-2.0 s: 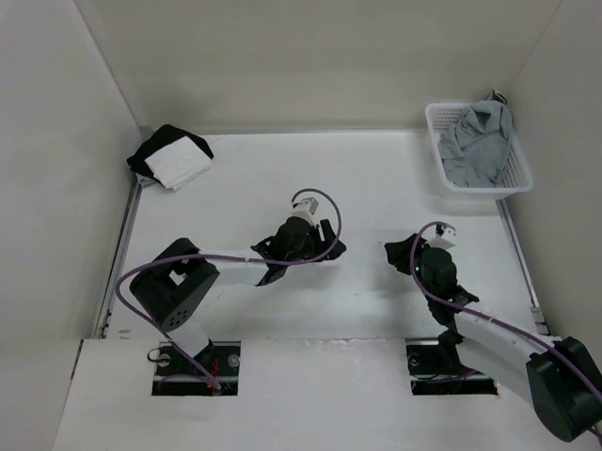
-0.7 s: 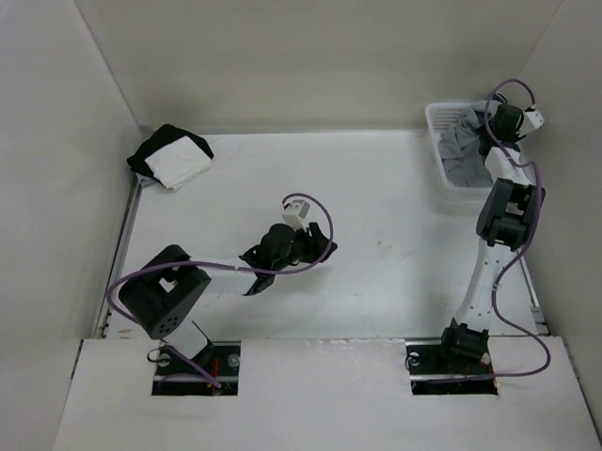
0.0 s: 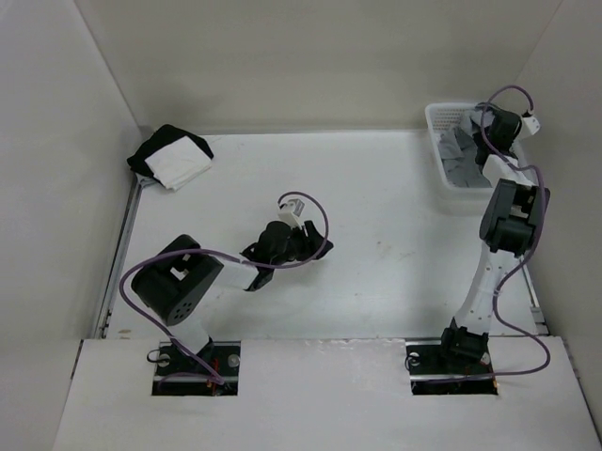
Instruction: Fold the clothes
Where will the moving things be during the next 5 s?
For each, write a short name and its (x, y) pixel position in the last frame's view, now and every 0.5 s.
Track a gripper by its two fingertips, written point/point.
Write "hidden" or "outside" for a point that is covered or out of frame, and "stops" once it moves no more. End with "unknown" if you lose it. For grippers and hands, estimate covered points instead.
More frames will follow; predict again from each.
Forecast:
grey tank top: (473, 147) (441, 153) (354, 242) (331, 261) (330, 260) (329, 260) (332, 249) (331, 227) (309, 220) (293, 214) (294, 215)
robot's left gripper: (322, 244)/(332, 244) (305, 218)/(315, 218) (258, 208)/(268, 205) (275, 237)/(285, 235) (320, 260)/(331, 262) (318, 269)/(328, 270) (324, 265)/(326, 265) (305, 205)/(308, 205) (284, 99)/(287, 97) (232, 179)/(239, 173) (241, 253)/(249, 250)
robot's right gripper: (483, 132)/(483, 132) (513, 74)/(513, 74) (349, 155)/(349, 155) (341, 169)/(348, 172) (374, 236)/(383, 241) (372, 244)/(377, 247) (378, 221)/(378, 221) (384, 179)/(384, 179) (365, 166)/(365, 166) (309, 273)/(313, 273) (353, 241)/(361, 243)

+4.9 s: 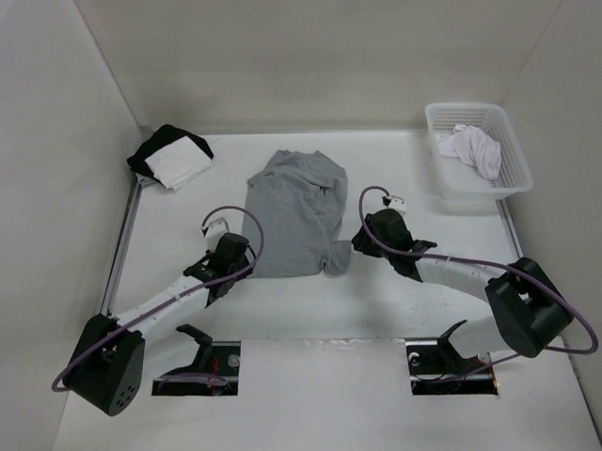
grey tank top: (294, 215) (294, 215) (294, 215) (294, 215) (294, 215) (305, 207) (316, 199) (312, 202) (303, 188) (305, 120) (299, 151)
robot's left gripper: (235, 268)/(245, 264) (228, 281)/(239, 275) (237, 272)/(241, 270) (233, 256)/(235, 255) (234, 258)/(237, 257) (236, 254)/(238, 253) (219, 193)/(221, 191) (133, 107)/(134, 106) (214, 92)/(216, 90) (172, 19)/(174, 16) (207, 176)/(209, 175)
robot's right gripper: (353, 240)/(361, 242) (346, 240)/(354, 242) (345, 240)/(353, 242) (348, 244)/(357, 247) (346, 242)/(349, 243) (351, 242)/(351, 242) (407, 202)/(407, 202) (463, 118)/(463, 118) (389, 66)/(389, 66) outside (387, 203)/(387, 203)

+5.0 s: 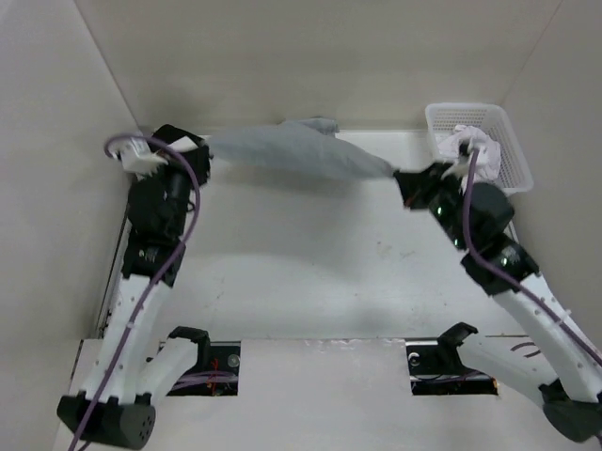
grey tank top: (299, 150) (309, 262) (306, 263) (312, 226) (314, 208) (314, 209) (314, 209) (311, 210) (306, 212) (306, 212) (308, 226)
robot's left gripper: (202, 145)/(204, 144) (210, 256)/(212, 255) (232, 228)/(234, 226) (248, 143)/(250, 141) (236, 214)/(242, 209) (231, 249)/(237, 242) (234, 236)/(235, 234) (223, 245)/(224, 243) (225, 246)/(226, 244) (225, 244)/(226, 242) (195, 181)/(196, 180)
robot's right gripper: (396, 170)/(396, 170) (373, 306)/(373, 306) (376, 259)/(376, 259) (393, 167)/(393, 167) (378, 209)/(378, 209) (371, 246)/(375, 247) (375, 258)/(383, 263) (370, 261)/(378, 268) (368, 257)/(371, 260) (370, 253)/(370, 253) (415, 208)/(415, 208)

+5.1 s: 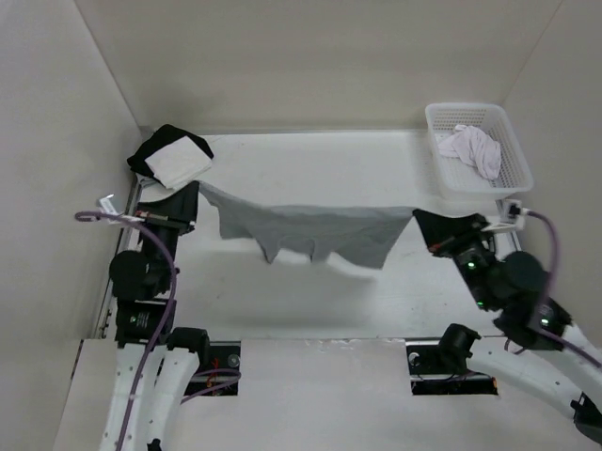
grey tank top: (309, 230) (302, 258) (303, 237) (301, 225) (300, 242) (299, 247) (304, 247) (349, 245) (333, 247) stops
robot's left gripper: (195, 181)/(196, 180) (193, 186)/(195, 184) (227, 183)/(228, 181) (219, 209)/(220, 207) (214, 242)/(215, 240) (205, 251)/(210, 243) (244, 239)/(251, 234) (293, 238)/(299, 235) (264, 226)/(270, 222) (263, 239)/(270, 235) (272, 245)/(282, 242)
robot's right gripper: (415, 208)/(415, 208) (409, 192)/(409, 192) (372, 176)/(372, 176) (383, 205)/(383, 205) (381, 251)/(381, 251) (378, 254)/(386, 261) (371, 250)/(371, 250) (403, 216)/(403, 216) (316, 227)/(317, 228) (322, 239)/(322, 239) (383, 243)/(383, 243)

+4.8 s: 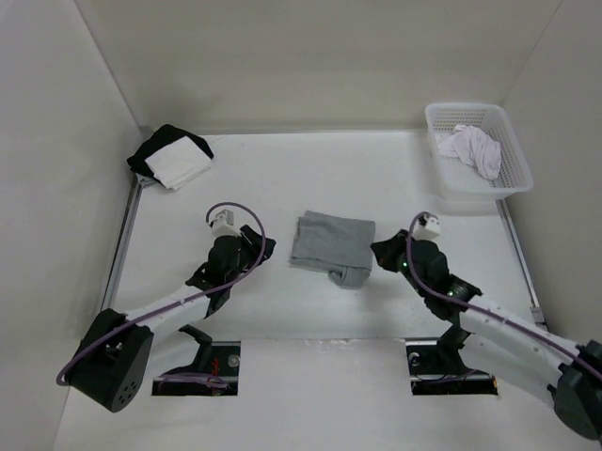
robot's left gripper: (263, 246)/(273, 241) (292, 235)/(300, 233) (294, 254)/(299, 253) (297, 262)/(300, 261) (294, 269)/(298, 268) (292, 269)/(296, 268) (294, 270)/(297, 269) (291, 268)/(298, 266) (263, 250)/(272, 247) (240, 239)/(253, 233) (238, 242)/(248, 237)
robot's right gripper: (371, 244)/(371, 244) (342, 222)/(342, 222) (307, 227)/(307, 227) (300, 222)/(300, 222) (298, 218)/(298, 218) (296, 219)/(308, 219) (305, 227)/(305, 227) (295, 221)/(304, 221) (326, 192)/(333, 193) (393, 228)/(403, 232) (405, 228)/(416, 236)

